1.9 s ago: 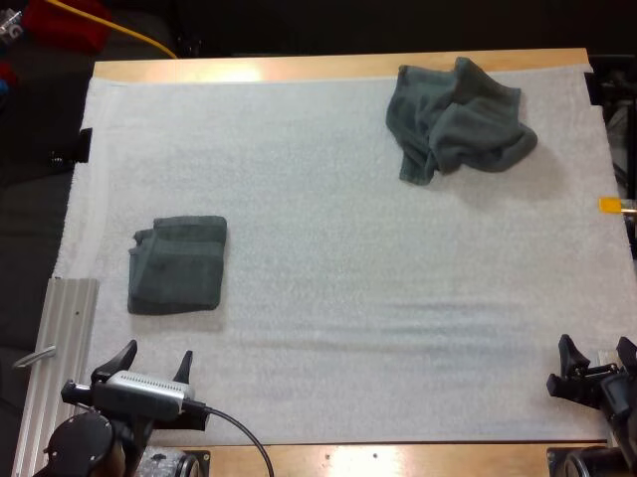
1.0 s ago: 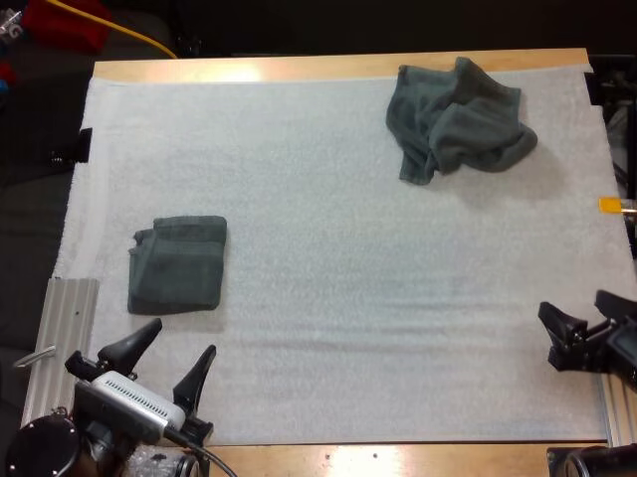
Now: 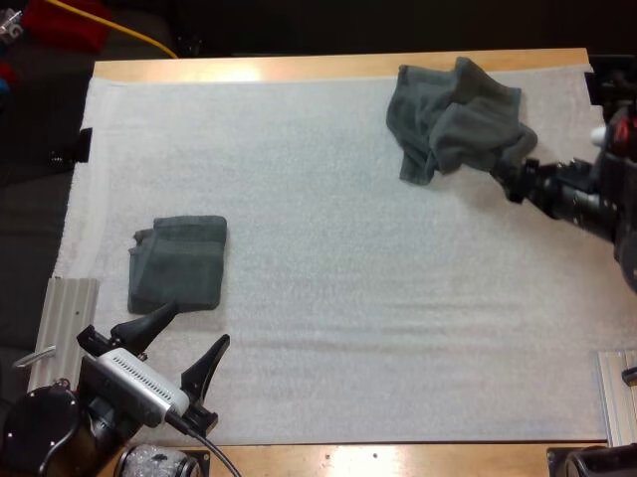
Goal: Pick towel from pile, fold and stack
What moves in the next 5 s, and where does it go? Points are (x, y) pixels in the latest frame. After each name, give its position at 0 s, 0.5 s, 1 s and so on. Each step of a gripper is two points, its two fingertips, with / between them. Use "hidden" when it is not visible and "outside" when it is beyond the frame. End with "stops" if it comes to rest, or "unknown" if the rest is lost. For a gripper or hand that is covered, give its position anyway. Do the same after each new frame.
gray striped towel: (451, 119) (451, 119) (450, 119) (450, 119) (449, 119) (450, 115) (458, 100) (444, 115) (384, 197) (317, 243) (335, 260)
robot's left gripper: (178, 314)/(222, 342) (178, 314)/(222, 342) (178, 314)/(222, 342) (178, 314)/(222, 342) (180, 322)/(223, 349) (180, 322)/(223, 349) (180, 322)/(223, 349) (180, 322)/(223, 349) (180, 322)/(223, 349) (182, 330)/(224, 356) (182, 330)/(225, 356)
robot's right gripper: (497, 166)/(544, 161) (445, 149)/(490, 147) (434, 141)/(477, 144) (432, 140)/(472, 148) (453, 147)/(455, 147) (466, 107)/(467, 107) (483, 32)/(484, 31) (474, 51)/(475, 50) (389, 148)/(391, 147) (301, 215)/(302, 214) (357, 220)/(359, 219)

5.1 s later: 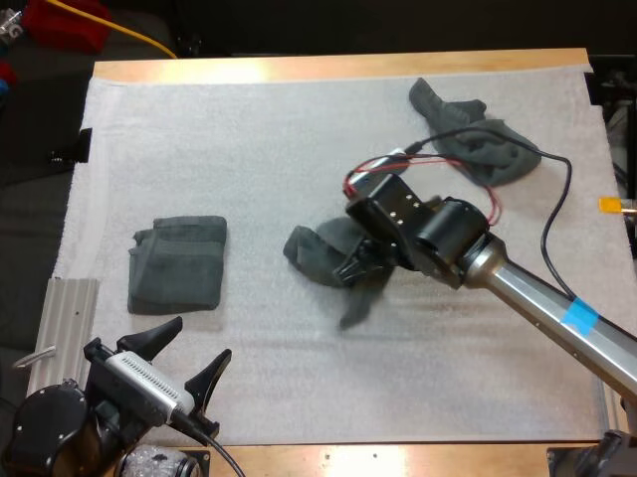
gray striped towel: (343, 262) (388, 232) (424, 208) (429, 209) (435, 209) (439, 209) (442, 208) (442, 208) (442, 209) (441, 219) (436, 248)
robot's left gripper: (182, 330)/(225, 356) (182, 330)/(225, 356) (180, 321)/(223, 348) (180, 321)/(223, 348) (180, 321)/(223, 348) (180, 321)/(223, 348) (180, 321)/(223, 348) (180, 321)/(223, 348) (180, 321)/(223, 348) (182, 319)/(225, 345) (205, 301)/(244, 325)
robot's right gripper: (377, 225)/(378, 224) (438, 175)/(439, 174) (461, 167)/(501, 149) (482, 213)/(529, 189) (477, 245)/(525, 230) (471, 263)/(518, 259) (477, 243)/(518, 254) (471, 245)/(502, 254) (481, 250)/(493, 254) (487, 281)/(487, 281) (481, 322)/(482, 322)

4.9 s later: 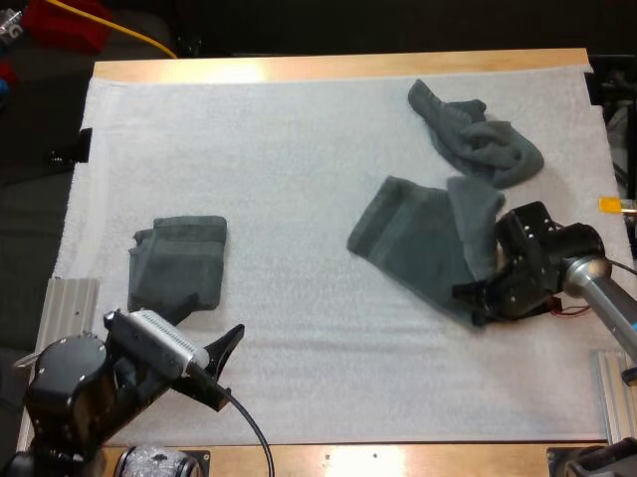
gray striped towel: (436, 242) (436, 272) (436, 273) (436, 273) (436, 273) (436, 273) (434, 273) (427, 270) (419, 267) (399, 262) (386, 285)
robot's left gripper: (200, 304)/(240, 328) (238, 292)/(271, 312) (297, 288)/(325, 304) (313, 274)/(342, 282) (334, 269)/(363, 274) (350, 261)/(381, 266) (361, 282)/(391, 288) (370, 292)/(382, 294) (357, 279)/(360, 280) (332, 252)/(335, 254) (304, 271)/(308, 272)
robot's right gripper: (481, 313)/(482, 313) (480, 347)/(481, 346) (481, 349)/(482, 348) (476, 341)/(477, 341) (475, 339)/(476, 338) (475, 339)/(476, 338) (474, 338)/(475, 337) (473, 335)/(474, 335) (465, 318)/(465, 318) (460, 260)/(461, 260) (461, 264)/(462, 263)

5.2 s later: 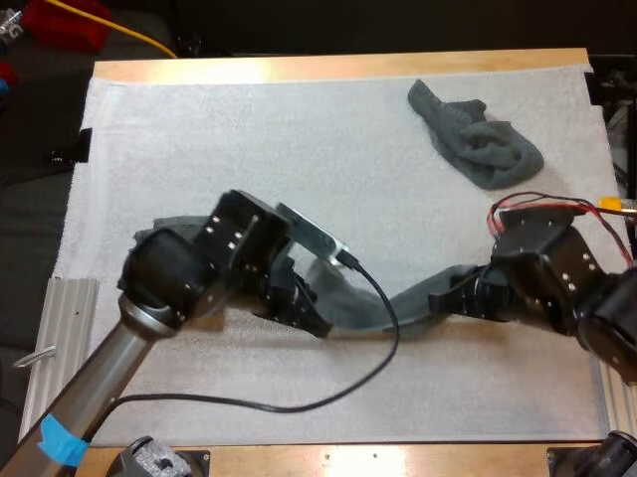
gray striped towel: (383, 302) (386, 336) (387, 356) (383, 350) (383, 332) (388, 314) (390, 301) (389, 288) (388, 279) (387, 270) (385, 263)
robot's left gripper: (316, 296)/(319, 297) (308, 333)/(311, 335) (320, 361)/(323, 363) (299, 366)/(302, 367) (287, 318)/(290, 319) (300, 288)/(303, 288) (303, 250)/(306, 250) (309, 229)/(311, 228) (315, 220)/(317, 219) (313, 212)/(335, 193) (305, 205)/(321, 182)
robot's right gripper: (456, 272)/(457, 272) (463, 312)/(464, 311) (467, 353)/(468, 353) (462, 345)/(463, 345) (442, 302)/(443, 302) (445, 257)/(446, 257) (439, 228)/(440, 228) (438, 210)/(439, 210) (430, 205)/(431, 205) (420, 192)/(425, 194) (387, 158)/(416, 165)

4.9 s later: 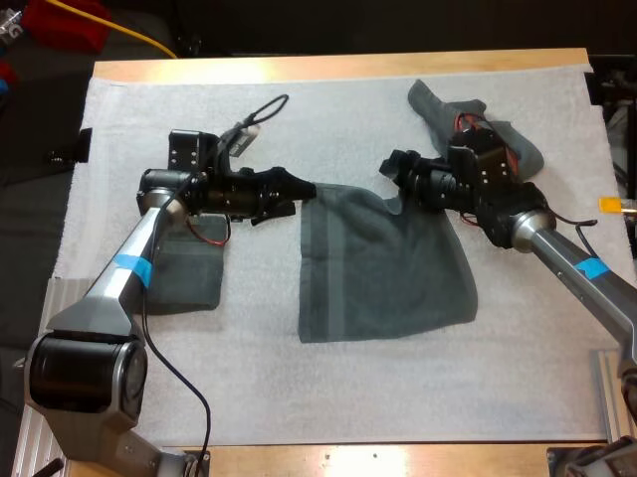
robot's left gripper: (305, 205)/(323, 183) (305, 213)/(321, 191) (302, 229)/(320, 210) (279, 232)/(306, 222) (289, 253)/(323, 257) (283, 276)/(322, 290) (285, 301)/(326, 320) (283, 292)/(324, 311) stops
robot's right gripper: (388, 162)/(417, 169) (408, 148)/(436, 164) (435, 161)/(461, 181) (430, 184)/(463, 190) (452, 232)/(488, 226) (477, 258)/(516, 249) (502, 283)/(544, 271) (489, 284)/(528, 273) (473, 311)/(509, 301) (466, 298)/(500, 290) (461, 300)/(488, 292)

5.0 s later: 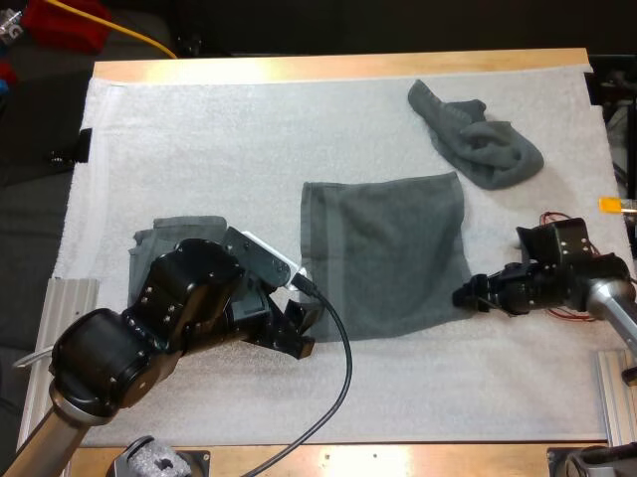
gray striped towel: (385, 256) (385, 256) (386, 258) (386, 258) (386, 258) (388, 260) (389, 261) (389, 262) (389, 262) (389, 263) (388, 269)
robot's left gripper: (285, 289)/(327, 308) (286, 289)/(327, 307) (286, 289)/(327, 307) (286, 289)/(327, 307) (284, 288)/(329, 308) (302, 307)/(344, 319) (284, 334)/(326, 333) (276, 323)/(310, 313) (307, 336)/(336, 320) (325, 336)/(338, 327) (316, 353)/(317, 352)
robot's right gripper: (461, 300)/(488, 292) (450, 311)/(474, 303) (452, 329)/(473, 322) (457, 328)/(471, 324) (469, 326)/(470, 325) (482, 330)/(483, 329) stops

